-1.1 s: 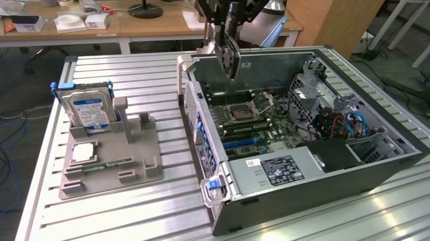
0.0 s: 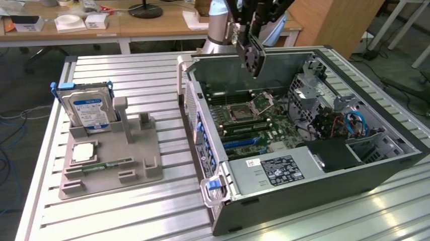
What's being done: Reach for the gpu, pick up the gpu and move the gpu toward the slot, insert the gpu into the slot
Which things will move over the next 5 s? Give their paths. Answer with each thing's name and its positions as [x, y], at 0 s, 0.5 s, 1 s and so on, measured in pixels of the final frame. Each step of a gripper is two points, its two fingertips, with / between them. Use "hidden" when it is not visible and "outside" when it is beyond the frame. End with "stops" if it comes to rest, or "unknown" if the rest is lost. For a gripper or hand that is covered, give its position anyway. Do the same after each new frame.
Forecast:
graphics card with black fan: [249, 50] [255, 49] [261, 48] [267, 48] stops
gripper: [260, 55]/[252, 55] [272, 56]/[264, 56] [282, 56]/[275, 56] [285, 56]/[278, 56] [285, 56]/[278, 56] [285, 56]/[278, 56] [285, 56]/[277, 56] [284, 56]/[277, 57] [283, 57]/[276, 58] stops

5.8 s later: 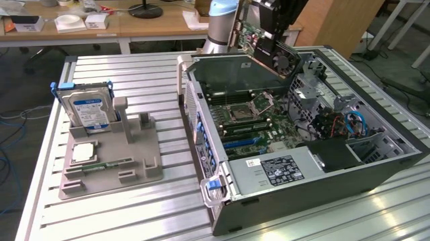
graphics card with black fan: [267, 49] [266, 50] [266, 50] [265, 51] [264, 52] [264, 52] [263, 53] [263, 53] stops
gripper: [279, 60]/[275, 63] [279, 61]/[275, 64] [278, 62]/[275, 65] [277, 63]/[274, 66] [277, 63]/[274, 67] [277, 64]/[274, 68] [276, 63]/[274, 67] [276, 63]/[274, 68] [275, 65]/[274, 70] stops

